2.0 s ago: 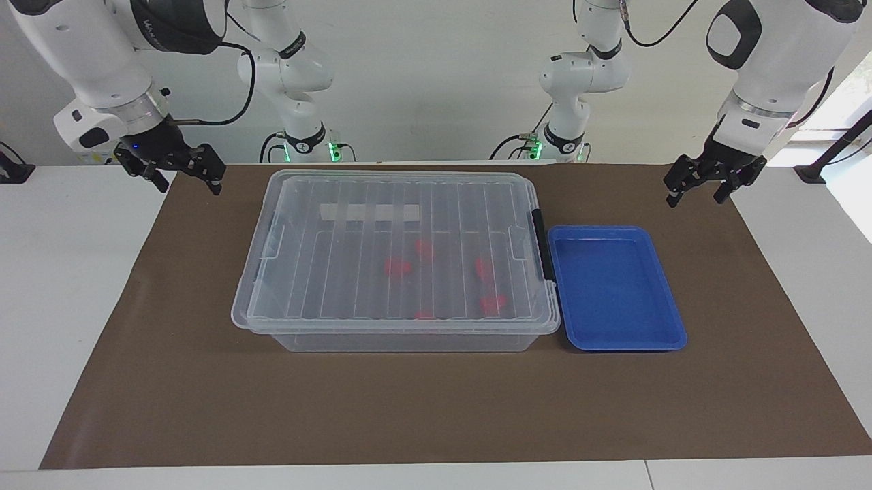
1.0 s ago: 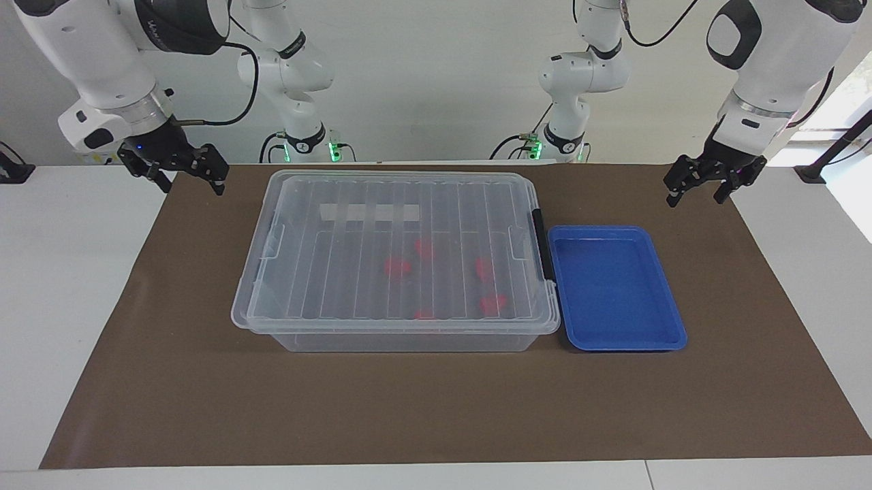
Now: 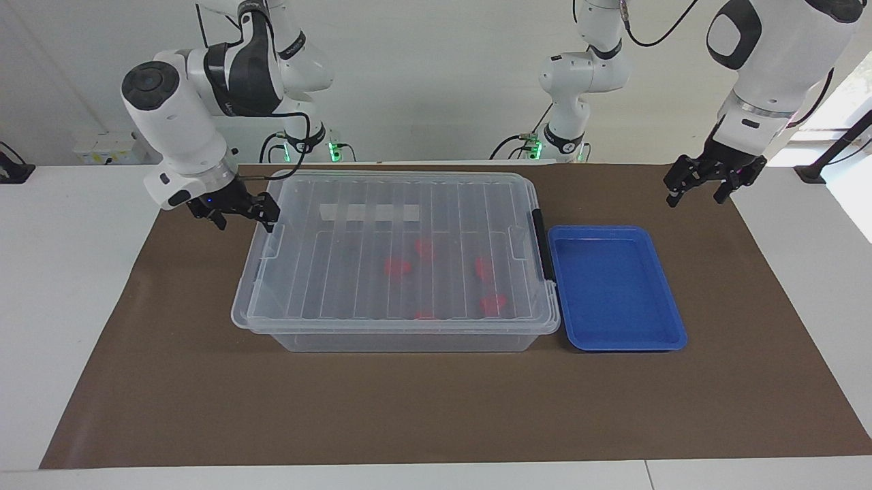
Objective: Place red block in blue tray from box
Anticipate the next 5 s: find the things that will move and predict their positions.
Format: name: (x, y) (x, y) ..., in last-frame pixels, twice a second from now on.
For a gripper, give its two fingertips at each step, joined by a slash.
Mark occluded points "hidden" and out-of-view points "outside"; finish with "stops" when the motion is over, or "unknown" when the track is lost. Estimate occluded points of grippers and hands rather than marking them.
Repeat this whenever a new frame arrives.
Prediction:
clear plastic box lid: (399, 249) (399, 249) (397, 249) (388, 249) (370, 249) (352, 248) (333, 247) (319, 246) (306, 246) (294, 245) (292, 245)
robot's left gripper: (677, 202)/(721, 198) (677, 202)/(721, 198) (677, 202)/(721, 198) (677, 202)/(721, 198) (677, 202)/(721, 198) (676, 201)/(720, 197) (674, 201)/(718, 197) (648, 202)/(693, 198) (562, 215)/(604, 209) (504, 228)/(540, 221) (478, 240)/(500, 235)
robot's right gripper: (227, 228)/(270, 231) (232, 230)/(274, 233) (223, 229)/(265, 232) (213, 228)/(254, 230) (192, 234)/(235, 233) (173, 235)/(216, 232) (155, 236)/(199, 231) (141, 235)/(186, 229) (134, 234)/(179, 227) (118, 233)/(164, 226) (116, 233)/(162, 225)

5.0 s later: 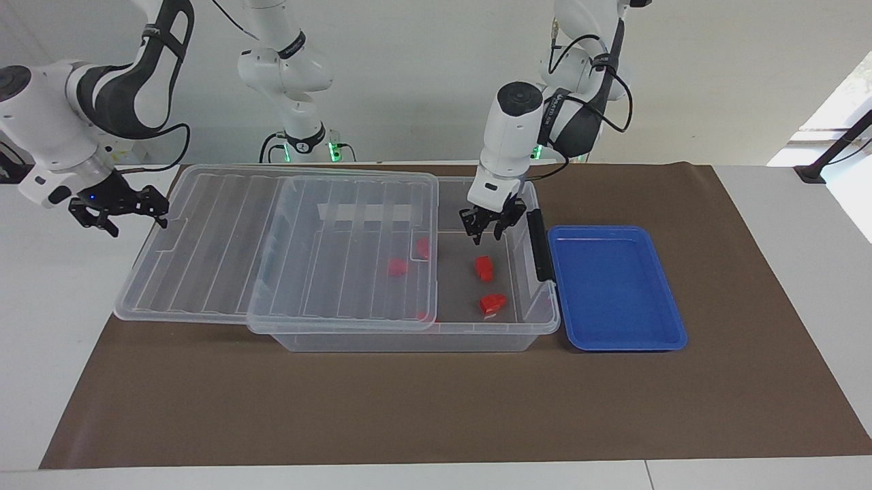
red block: (484, 270) (484, 270) (484, 270) (485, 270) (491, 256) (503, 228) (535, 223) (590, 249) (607, 279) (615, 293) (613, 294)
robot's left gripper: (478, 243)/(498, 238) (479, 254)/(488, 252) (468, 265)/(497, 258) (470, 267)/(499, 258) (479, 262)/(490, 259) (493, 220)/(506, 217) (523, 214)/(537, 212) (582, 243)/(595, 242) (599, 273)/(613, 273) (609, 288)/(622, 287) (596, 285)/(631, 284)
robot's right gripper: (116, 233)/(162, 225) (116, 230)/(163, 221) (142, 215)/(192, 209) (156, 211)/(206, 208) (166, 204)/(216, 203) (164, 199)/(213, 201) (133, 206)/(180, 204) (127, 213)/(135, 213) (139, 220)/(139, 220) (148, 228)/(148, 228) (163, 234)/(163, 234)

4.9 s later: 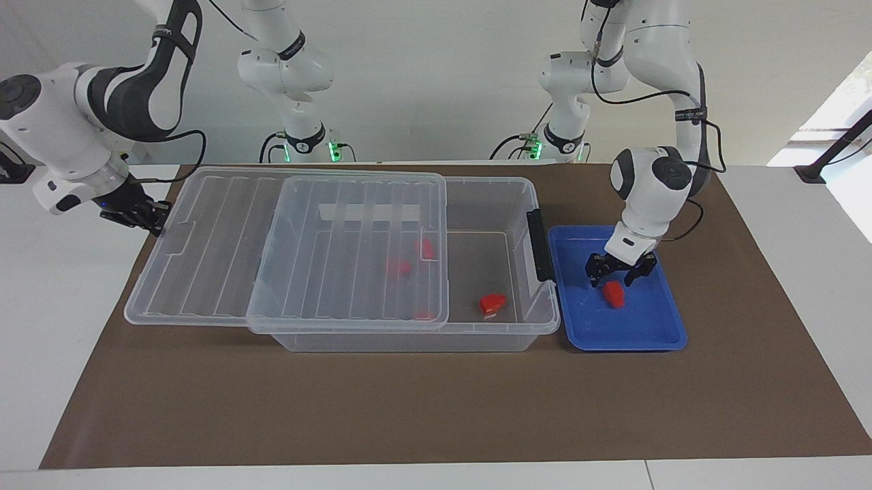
clear plastic box lid: (301, 246) (323, 248) (340, 248) (356, 248) (368, 249) (376, 249) (385, 249) (390, 249) stops
robot's left gripper: (598, 286)/(628, 285) (605, 278)/(643, 276) (634, 242)/(677, 239) (660, 221)/(704, 217) (680, 211)/(725, 206) (678, 207)/(723, 203) (677, 201)/(722, 197) stops
robot's right gripper: (159, 233)/(159, 233) (178, 236)/(179, 236) (195, 239)/(196, 239) (210, 240)/(210, 240) (222, 240)/(223, 240) (231, 242)/(232, 242) (237, 243)/(238, 243) (243, 242)/(243, 242) stops

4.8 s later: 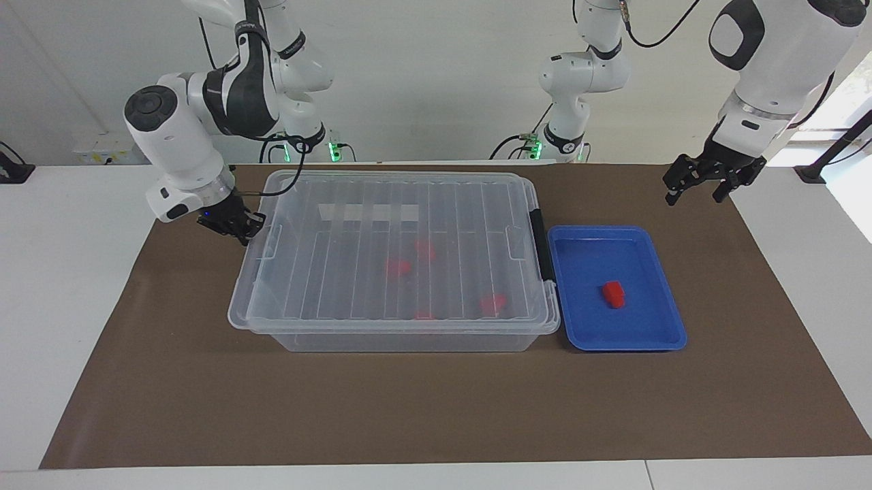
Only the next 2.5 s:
robot's right gripper: (247, 242)/(248, 242) (231, 223)/(231, 223) (208, 188)/(214, 189) (183, 184)/(224, 189) (175, 186)/(222, 192) (174, 187)/(221, 192)

